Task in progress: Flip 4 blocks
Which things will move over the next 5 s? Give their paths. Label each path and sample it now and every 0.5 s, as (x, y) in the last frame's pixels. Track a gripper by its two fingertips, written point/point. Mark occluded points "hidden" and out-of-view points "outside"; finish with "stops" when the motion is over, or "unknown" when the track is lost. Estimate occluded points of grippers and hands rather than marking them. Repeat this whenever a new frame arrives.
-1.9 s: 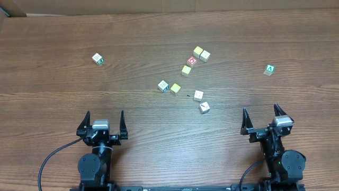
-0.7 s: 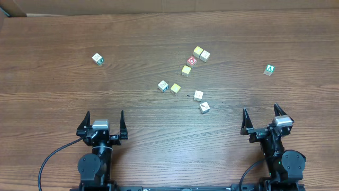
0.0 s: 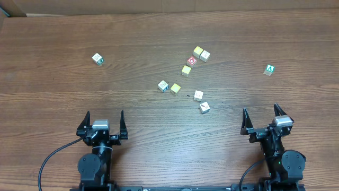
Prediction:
white block with hammer picture: (204, 107) (204, 107) (204, 107) (204, 107) (204, 107) (204, 107) (204, 107) (204, 107) (205, 108) (208, 110) (210, 112)
robot's left gripper: (92, 113)/(121, 113) (92, 113)/(121, 113) (92, 112)/(121, 113) (95, 114)/(123, 116) (100, 89)/(128, 89) (116, 83)/(141, 78) (117, 83)/(141, 78) (116, 84)/(141, 80) (116, 86)/(141, 82) stops
robot's right gripper: (245, 109)/(274, 105) (245, 109)/(274, 105) (244, 109)/(272, 104) (233, 116)/(258, 106) (229, 90)/(250, 88) (205, 105)/(227, 110) (194, 98)/(216, 94) (200, 102)/(218, 98) (202, 108)/(215, 105) (205, 107)/(211, 106) (208, 113)/(214, 112)

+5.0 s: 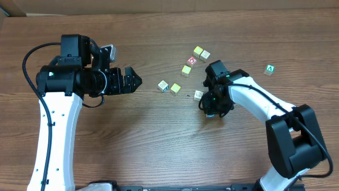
white block with hammer picture: (210, 112) hidden hidden hidden hidden (202, 145) stops
robot's left gripper: (115, 86)/(140, 82) (115, 86)/(140, 82) (115, 89)/(140, 84) (115, 89)/(140, 85) (115, 89)/(140, 85) (113, 90)/(139, 86) (122, 89)/(141, 87) (178, 97)/(193, 102) (190, 90)/(204, 95) (190, 94)/(202, 97) (193, 93)/(201, 96)
robot's right gripper: (207, 112)/(213, 111) (198, 132)/(204, 132) (197, 147)/(204, 147) (200, 145)/(206, 145) (198, 145)/(206, 145) (195, 137)/(208, 138) (215, 102)/(230, 108) (227, 105)/(243, 110) (229, 104)/(242, 108) (251, 85)/(260, 88) (256, 83)/(264, 86)

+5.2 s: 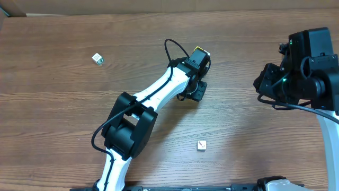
robot's left gripper: (192, 94)/(199, 97) (195, 96)/(196, 96) (184, 94)/(185, 94) (171, 101)/(173, 101) (181, 143)/(182, 143) (184, 148)/(185, 148) (189, 144)/(190, 144) (190, 146)/(191, 146) (191, 148)/(192, 148) (186, 149)/(195, 149) (187, 146)/(195, 146)

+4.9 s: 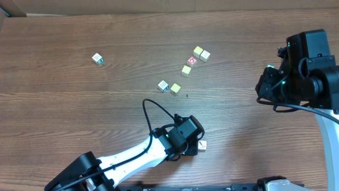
robot's left gripper: (186, 147)/(195, 147) (188, 143)/(197, 143) (177, 136)/(197, 135) (161, 99)/(185, 99) (168, 88)/(187, 87) (169, 93)/(184, 93) (173, 90)/(183, 91) (176, 90)/(180, 91) (174, 88)/(177, 88) (178, 94)/(181, 94) (172, 138)/(174, 138)

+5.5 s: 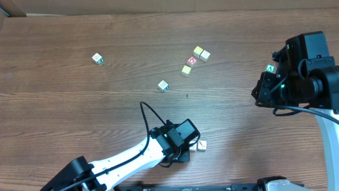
robot's left gripper: (178, 156)/(180, 156) (178, 150)/(180, 150) (177, 149)/(184, 148) (178, 147)/(184, 147) (171, 141)/(189, 141) (151, 91)/(167, 87) (160, 90)/(172, 84) (160, 91)/(168, 87) (159, 90)/(162, 88) (155, 91)/(157, 90) (161, 97)/(164, 96)

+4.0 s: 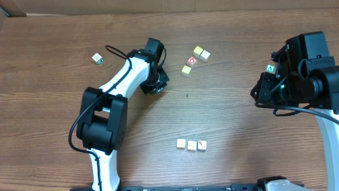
white block with blue side: (158, 88) hidden hidden hidden hidden hidden hidden (169, 141) stops
robot's left gripper: (159, 90)/(162, 88) (155, 91)/(157, 90) (161, 97)/(164, 96) (160, 129)/(163, 128) (163, 146)/(165, 145) (171, 143)/(173, 142) (171, 144)/(175, 141) (166, 146)/(178, 136) (158, 131)/(160, 130) (153, 137)/(153, 137) (161, 143)/(162, 143)
robot's right gripper: (252, 94)/(260, 96) (251, 94)/(259, 96) (251, 94)/(258, 96) (251, 94)/(258, 96) (250, 94)/(258, 96) (250, 94)/(257, 96) (250, 94)/(257, 96) (250, 94)/(257, 96) (250, 94)/(257, 96) (250, 94)/(257, 96) (246, 96)/(253, 97)

